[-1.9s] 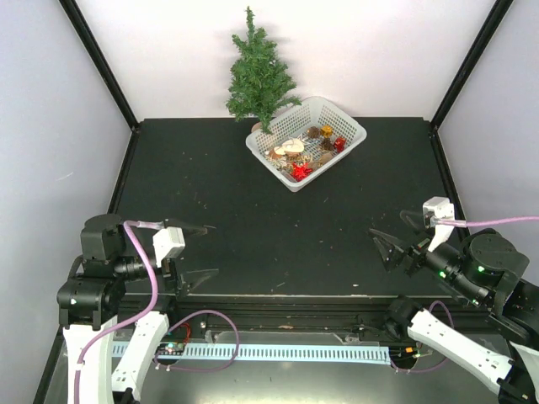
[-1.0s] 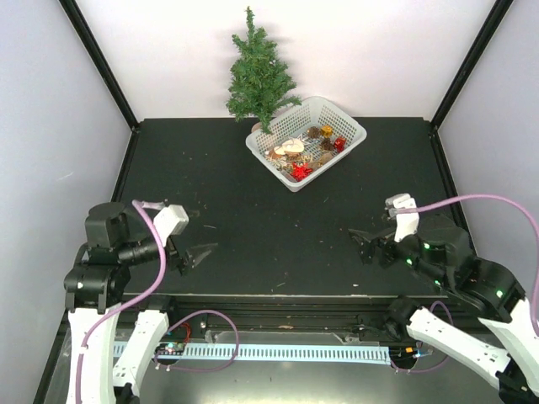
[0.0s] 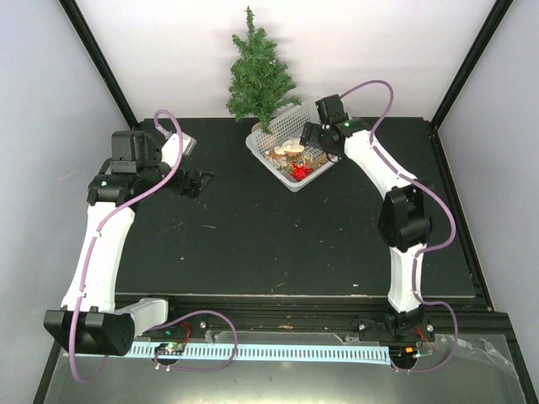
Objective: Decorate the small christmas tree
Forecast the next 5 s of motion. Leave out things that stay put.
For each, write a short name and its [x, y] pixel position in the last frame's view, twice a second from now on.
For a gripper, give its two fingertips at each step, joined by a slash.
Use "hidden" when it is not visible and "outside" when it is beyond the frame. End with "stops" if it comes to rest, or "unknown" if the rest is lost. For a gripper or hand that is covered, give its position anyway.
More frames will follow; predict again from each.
white plastic basket of ornaments: [306, 143] [306, 143] [310, 149] [319, 161] [331, 180] stops
string of white ball lights: [296, 162] [296, 162] [302, 170] [314, 185] [328, 204] stops
robot's left gripper: [188, 160]/[213, 176] [195, 163]/[218, 178] [195, 162]/[218, 178] [195, 162]/[218, 179] [189, 158]/[214, 175] [203, 107]/[226, 123] [224, 57]/[242, 70] [247, 41]/[269, 60] [228, 14]/[258, 31] [235, 21]/[257, 31] [252, 26]/[253, 26]
robot's right gripper: [305, 138]/[333, 147] [286, 142]/[310, 151] [283, 165]/[306, 172] [302, 183]/[328, 188] [321, 213]/[348, 218] [333, 200]/[359, 205] [327, 203]/[353, 208] [325, 206]/[350, 210] [321, 204]/[347, 208] [322, 200]/[348, 205] [324, 201]/[351, 206]

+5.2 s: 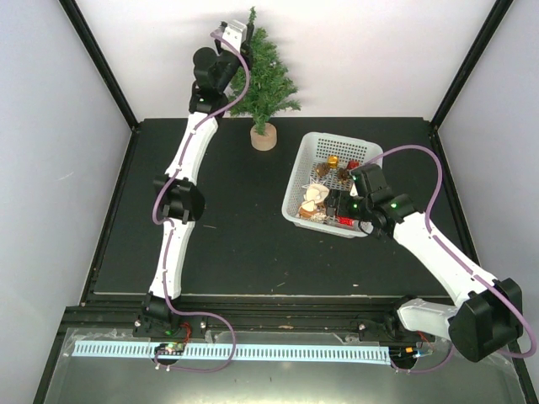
small green christmas tree: [261, 84] [254, 89] [242, 110] [242, 153] [240, 192] [239, 207] [234, 213] [229, 215] stops
robot's left gripper: [252, 26]/[253, 27] [251, 28]/[251, 28] [242, 45]/[242, 45] [239, 99]/[240, 99] [235, 128]/[235, 128] [235, 154]/[235, 154] [224, 161]/[227, 168] [203, 157]/[215, 175] [164, 141]/[189, 163] [122, 136]/[158, 142] [124, 149]/[152, 147]
robot's right gripper: [325, 202]/[351, 206] [329, 209]/[355, 213] [333, 214]/[359, 219] [336, 220]/[360, 224] [338, 225]/[361, 229] [341, 228]/[364, 232] [340, 227]/[362, 229] [336, 218]/[359, 218] [306, 237]/[328, 225] [257, 304]/[274, 280] [241, 298]/[259, 277]

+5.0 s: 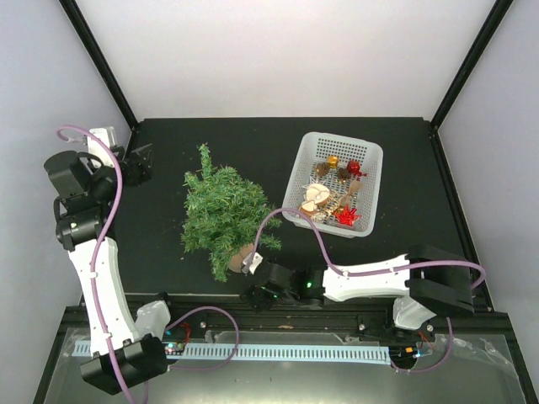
small green christmas tree: [229, 215] [227, 214] [232, 204] [230, 202] [221, 186] [225, 180] [229, 175] stops
white plastic basket of ornaments: [333, 183] [333, 183] [333, 183] [333, 183] [333, 183] [333, 183] [333, 183] [333, 183] [333, 184] [333, 187] [333, 196]
string of white ball lights: [330, 208] [330, 208] [330, 208] [330, 208] [330, 208] [330, 208] [330, 208] [330, 208] [330, 208] [329, 212] [329, 220]
robot's left gripper: [123, 149]/[151, 147] [120, 152]/[147, 149] [145, 187]/[161, 188] [175, 211]/[190, 226] [172, 213]/[188, 227] [157, 208]/[176, 218] [154, 202]/[174, 213] [155, 199]/[174, 207] [156, 193]/[174, 200] [166, 187]/[182, 195] [167, 186]/[183, 193]
robot's right gripper: [241, 297]/[259, 276] [230, 273]/[251, 259] [234, 261]/[256, 250] [231, 260]/[253, 250] [227, 245]/[248, 239] [234, 235]/[256, 231] [248, 238]/[271, 233] [265, 226]/[291, 218] [306, 199]/[328, 201] [306, 219]/[325, 220] [321, 242]/[339, 243]

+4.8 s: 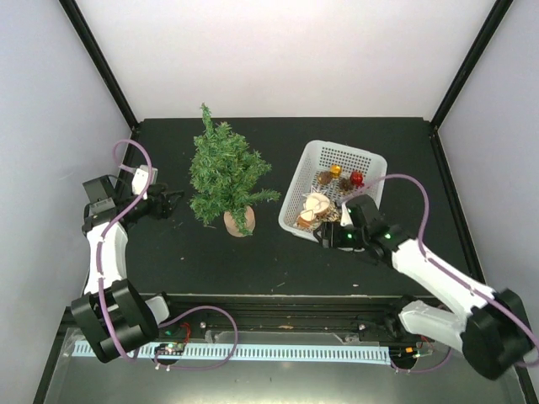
white plastic basket of ornaments: [333, 195] [334, 199] [334, 199] [325, 207] [319, 215] [319, 215] [319, 215] [330, 225] [334, 229] stops
string of white ball lights: [328, 219] [329, 222] [329, 222] [322, 230] [319, 237] [319, 237] [319, 237] [329, 246] [333, 249] stops
robot's left gripper: [166, 186]/[182, 194] [169, 185]/[185, 193] [168, 186]/[184, 194] [168, 187]/[185, 194] [168, 187]/[185, 195] [168, 188]/[185, 195] [171, 188]/[188, 196] [174, 188]/[190, 196] [174, 183]/[190, 191] [178, 185]/[193, 192] [178, 185]/[193, 191]
robot's right gripper: [314, 234]/[332, 234] [308, 225]/[328, 225] [277, 222]/[296, 220] [262, 234]/[280, 230] [272, 261]/[290, 256] [302, 227]/[318, 227] [320, 243]/[342, 246] [345, 258]/[370, 266] [318, 234]/[340, 237] [308, 240]/[328, 241] [303, 245]/[320, 245]

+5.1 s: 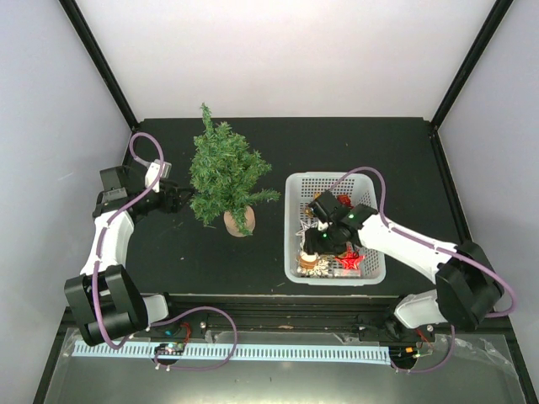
string of white ball lights: [333, 249] [333, 249] [332, 245] [333, 216] [340, 194] [340, 171] [341, 157] [339, 158] [344, 161] [351, 164] [353, 162]
robot's left gripper: [178, 185]/[193, 191] [179, 184]/[194, 191] [157, 167]/[177, 175] [175, 152]/[194, 179] [230, 177]/[234, 215] [272, 187]/[274, 223] [307, 192]/[311, 223] [329, 202]/[329, 226] [335, 215]/[335, 215] [335, 212]/[334, 219] [336, 212]/[336, 222]
robot's right gripper: [304, 249]/[320, 249] [307, 258]/[309, 258] [321, 234]/[321, 234] [332, 170]/[332, 170] [350, 134]/[350, 134] [360, 86]/[360, 86] [364, 57]/[364, 57] [356, 60]/[356, 60] [366, 65]/[367, 65] [380, 68]/[380, 68] [381, 66]/[381, 66]

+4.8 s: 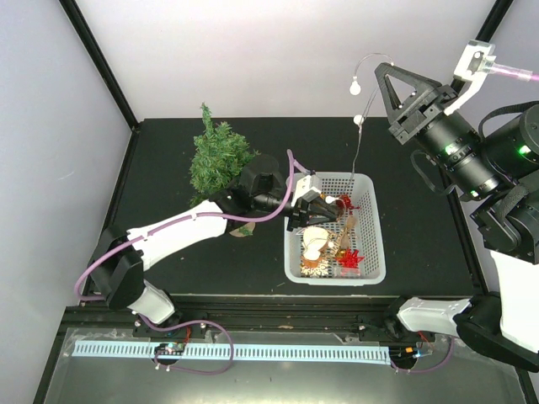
string of white ball lights: [354, 162] [353, 162] [352, 163] [350, 168] [340, 170] [320, 164] [276, 171] [265, 167] [269, 164] [261, 153] [252, 135]
robot's left gripper: [336, 214]/[336, 219] [339, 218]/[339, 225] [344, 216]/[343, 223] [337, 217]/[337, 217] [300, 148]/[300, 148] [263, 130]/[263, 130] [210, 147]/[210, 147] [198, 143]/[198, 143] [207, 132]/[207, 132] [189, 132]/[189, 132] [184, 137]/[184, 137]
robot's right gripper: [381, 66]/[381, 66] [381, 66]/[381, 66] [381, 67]/[381, 67] [393, 69]/[393, 69] [411, 86]/[411, 86] [410, 88]/[410, 88] [378, 88]/[378, 88] [341, 80]/[341, 80] [337, 84]/[337, 84] [327, 65]/[327, 65] [306, 21]/[306, 21]

